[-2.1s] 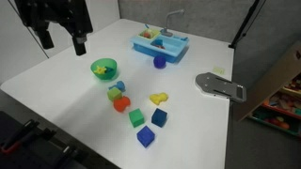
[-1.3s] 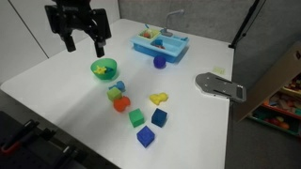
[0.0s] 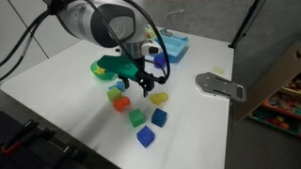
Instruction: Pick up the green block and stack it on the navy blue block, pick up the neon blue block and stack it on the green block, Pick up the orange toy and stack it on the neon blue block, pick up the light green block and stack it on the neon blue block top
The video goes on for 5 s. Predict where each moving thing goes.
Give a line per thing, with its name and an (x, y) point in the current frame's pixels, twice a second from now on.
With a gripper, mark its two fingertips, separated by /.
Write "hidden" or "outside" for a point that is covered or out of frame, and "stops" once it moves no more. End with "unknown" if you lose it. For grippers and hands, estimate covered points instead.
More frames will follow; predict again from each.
green block: (136, 118) (136, 118) (136, 118) (136, 118) (137, 118) (137, 117) (140, 111) (150, 100) (158, 98) (161, 103) (159, 111)
gripper: (145, 96)/(128, 88) (145, 101)/(129, 93) (143, 108)/(128, 99) (145, 115)/(130, 106) (145, 121)/(131, 111) (141, 122)/(130, 113) (143, 114)/(135, 108) (154, 100)/(145, 94) (166, 96)/(157, 90) (166, 105)/(157, 99) (165, 114)/(156, 107)

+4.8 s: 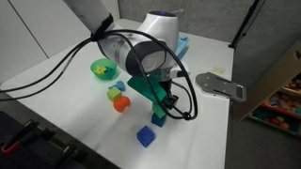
neon blue block: (146, 136) (146, 136) (146, 136) (146, 136) (146, 136) (146, 135) (145, 130) (145, 125) (148, 115) (153, 102) (156, 97)
gripper: (165, 111)/(156, 105) (166, 115)/(155, 108) (166, 111)/(150, 101) (159, 121)/(143, 109) (154, 131)/(138, 119) (154, 139)/(139, 126) (153, 143)/(139, 131) (152, 133)/(143, 126) (149, 115)/(140, 109) (155, 101)/(144, 95) (167, 94)/(156, 89)

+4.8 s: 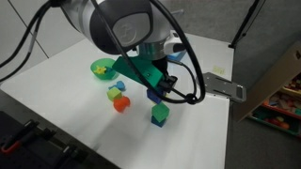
neon blue block: (156, 94) (157, 100) (159, 106) stops
gripper: (163, 95)/(152, 90) (169, 99)/(159, 93) (167, 108)/(156, 102) (167, 106)/(157, 101) (167, 104)/(157, 99) (168, 108)/(158, 102) (170, 106)/(154, 99) (159, 93)/(141, 86) (139, 99)/(122, 92) (134, 107)/(118, 100) (137, 106)/(122, 99)

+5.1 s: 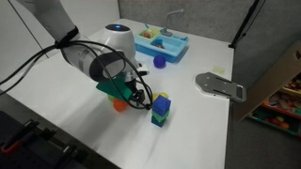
gripper: (138, 105)/(123, 98) (136, 105)/(122, 99) (133, 103)/(119, 98) (131, 105)/(118, 100) (127, 108)/(119, 104) (122, 105)/(122, 105) (126, 105)/(125, 104) (129, 96)/(129, 96) (124, 96)/(115, 92) (122, 99)/(107, 93) (120, 101)/(106, 96)

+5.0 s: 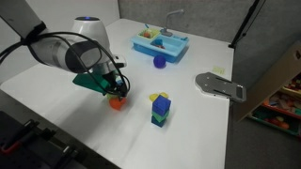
orange toy: (118, 102) (118, 102) (117, 102) (118, 102) (123, 96) (132, 88) (144, 86) (156, 83) (159, 90) (161, 98) (162, 102)
gripper: (120, 101)/(106, 96) (122, 106)/(108, 101) (124, 107)/(109, 102) (123, 106)/(113, 103) (127, 101)/(123, 100) (137, 88)/(135, 87) (152, 80)/(149, 80) (163, 85)/(160, 84) (167, 95)/(164, 94) (166, 103)/(163, 102) (167, 105)/(164, 104)

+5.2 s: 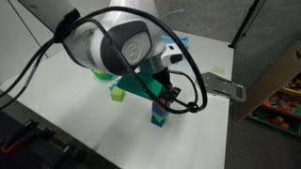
orange toy: (162, 102) (162, 103) (164, 99) (176, 99) (184, 100) stops
gripper: (168, 106)/(165, 105) (170, 107)/(163, 104) (175, 107)/(157, 100) (174, 104)/(155, 97) (160, 95)/(141, 89) (144, 91)/(125, 86) (130, 89)/(111, 85) (124, 93)/(107, 91) (123, 95)/(106, 93) (124, 94)/(107, 92) (125, 95)/(109, 93)

